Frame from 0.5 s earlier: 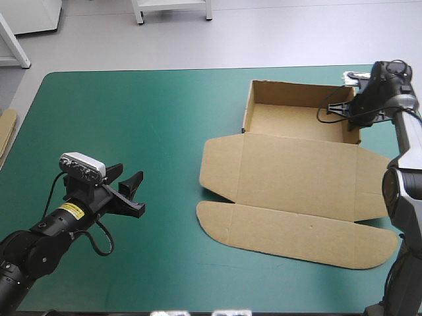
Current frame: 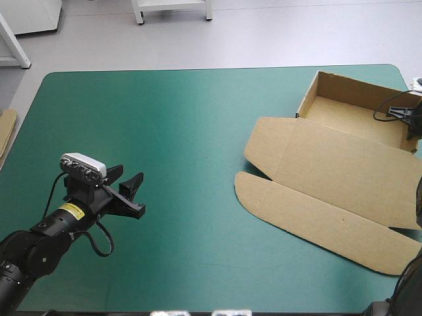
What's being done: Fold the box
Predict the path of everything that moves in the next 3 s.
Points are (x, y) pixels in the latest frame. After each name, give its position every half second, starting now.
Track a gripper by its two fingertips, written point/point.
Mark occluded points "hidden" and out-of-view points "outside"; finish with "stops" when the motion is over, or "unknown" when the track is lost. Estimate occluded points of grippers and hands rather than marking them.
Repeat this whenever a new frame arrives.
brown cardboard box: (343, 175) (355, 177) (365, 179) stops
right gripper: (404, 128)/(408, 132) outside outside outside outside outside (314, 90)/(324, 74)

